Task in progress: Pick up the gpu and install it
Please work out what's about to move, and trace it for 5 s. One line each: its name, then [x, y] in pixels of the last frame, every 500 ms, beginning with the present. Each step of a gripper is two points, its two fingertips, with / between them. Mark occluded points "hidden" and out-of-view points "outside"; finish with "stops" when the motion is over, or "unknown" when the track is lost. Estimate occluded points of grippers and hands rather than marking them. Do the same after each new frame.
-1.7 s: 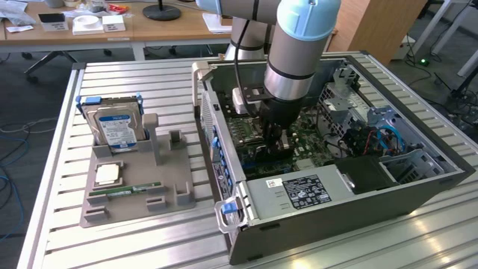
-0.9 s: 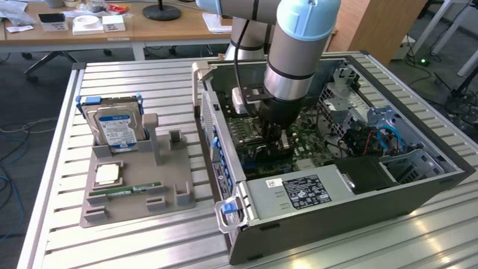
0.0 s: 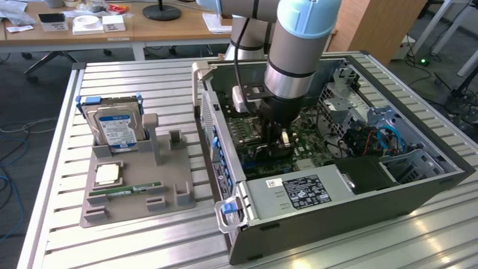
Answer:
gripper: [264, 146]/[269, 159] [265, 143]/[270, 156] [266, 139]/[271, 152] [267, 134]/[273, 148] [269, 130]/[274, 143] [270, 126]/[275, 139] [271, 123]/[276, 137] [271, 123]/[276, 136] [271, 123]/[276, 137] [271, 125]/[276, 135] [272, 128]/[274, 132]

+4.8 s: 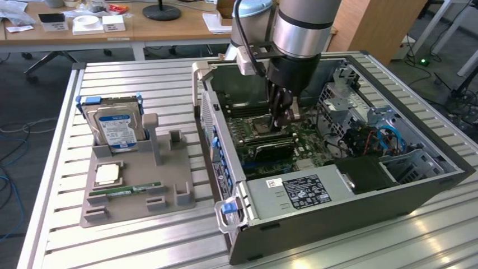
gripper: [272, 127]/[275, 133] [273, 130]/[273, 130] [273, 130]/[273, 130] [273, 130]/[273, 130] [272, 133]/[272, 133] [272, 135]/[272, 135] [271, 135]/[271, 135] [270, 135]/[270, 136] [269, 138]/[269, 138] stops

